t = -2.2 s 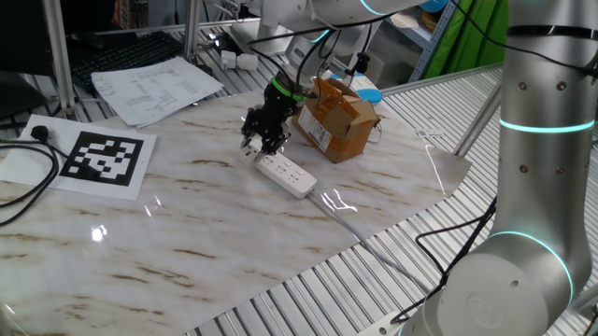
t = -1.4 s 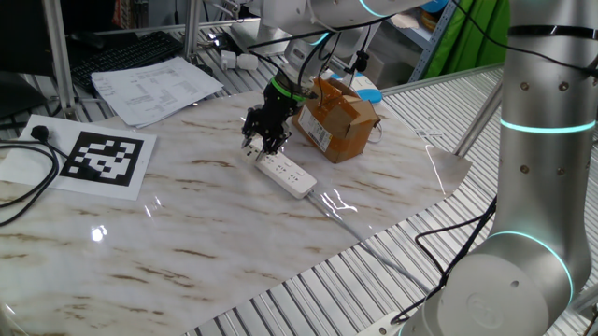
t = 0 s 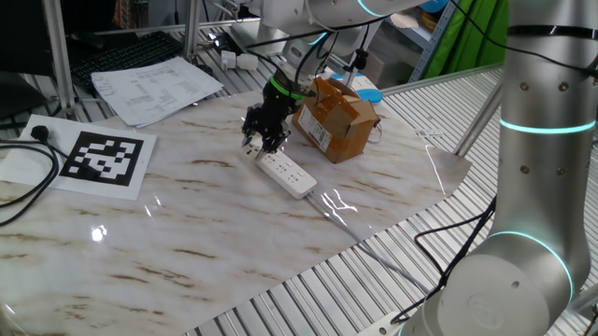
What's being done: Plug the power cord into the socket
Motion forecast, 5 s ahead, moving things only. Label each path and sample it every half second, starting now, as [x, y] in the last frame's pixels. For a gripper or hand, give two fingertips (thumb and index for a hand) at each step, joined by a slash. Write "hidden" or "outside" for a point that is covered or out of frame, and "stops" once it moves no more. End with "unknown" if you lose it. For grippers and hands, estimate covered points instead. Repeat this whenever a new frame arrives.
gripper: [246, 148]/[257, 157] [246, 145]/[257, 154] [249, 141]/[261, 150] [250, 140]/[263, 148] stops

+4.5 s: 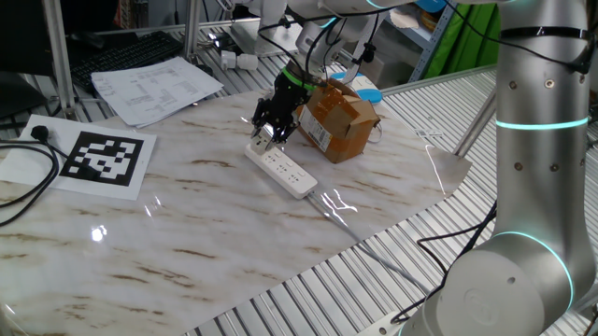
white plug adapter: [262, 143] [261, 143] [261, 143] [261, 144] [261, 144] [247, 157] [231, 174] stops
gripper: [254, 139]/[266, 148] [254, 140]/[265, 149] [254, 140]/[265, 149] [254, 140]/[265, 149] [254, 140]/[265, 149] [253, 137]/[267, 151] [253, 137]/[268, 151] [251, 136]/[266, 150] [254, 136]/[266, 144] [261, 137]/[261, 137] [260, 136]/[260, 136]

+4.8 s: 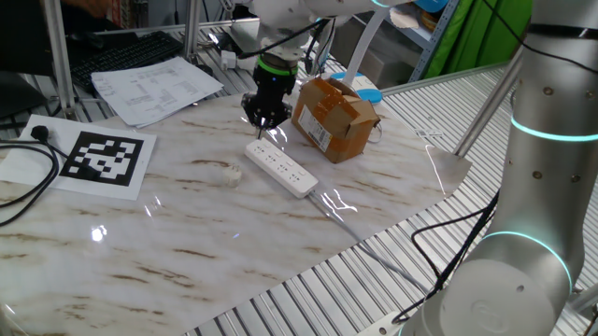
white plug adapter: [232, 175] [230, 172] [227, 169] [221, 165] [210, 160] [214, 164] [227, 166] stops
human hand: outside outside outside [232, 153]/[231, 167] [220, 145]/[223, 166] [216, 155]/[215, 171] [223, 161]/[225, 172] [228, 164]/[225, 177] [209, 94]/[207, 107] outside outside
gripper: [259, 136]/[259, 136] [260, 135]/[260, 135] [256, 133]/[256, 133] [254, 131]/[254, 131] [253, 131]/[253, 131] [255, 131]/[255, 131] [257, 130]/[257, 130] [256, 130]/[256, 130] [255, 130]/[255, 130] [252, 128]/[252, 128] [244, 130]/[244, 130]

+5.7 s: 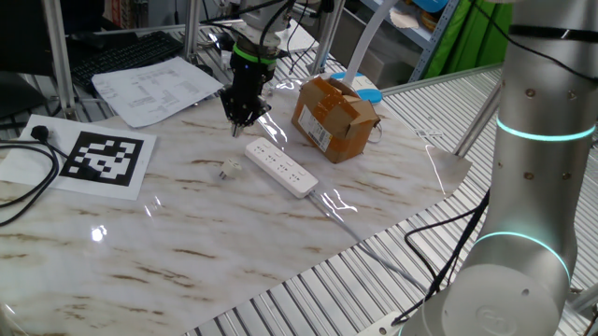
gripper: [235, 135]/[235, 135] [236, 142]/[236, 142] [235, 150]/[240, 152] [232, 148]/[243, 155] [231, 149]/[241, 157] [228, 150]/[242, 162] [229, 156]/[244, 168] [228, 157]/[242, 170] [227, 160]/[241, 172] stops

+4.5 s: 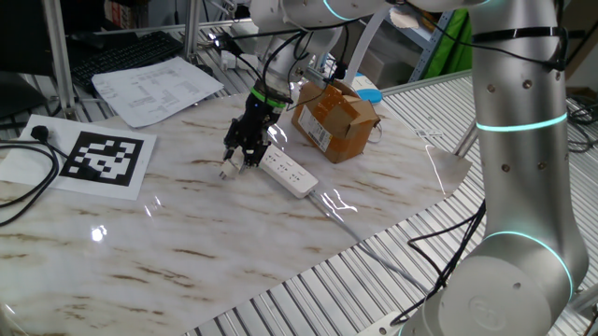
white plug adapter: [231, 168] [231, 169] [230, 170] [230, 170] [233, 164] [238, 159] [244, 153] [252, 145] [257, 140] [262, 134] [262, 133]
gripper: [227, 161]/[240, 174] [226, 163]/[239, 176] [226, 164]/[237, 176] [226, 165]/[235, 175] [228, 159]/[238, 169] [233, 153]/[243, 163] [238, 147]/[249, 157] [248, 140]/[259, 150] [252, 132]/[261, 142] [257, 125]/[267, 134] [259, 124]/[269, 134]

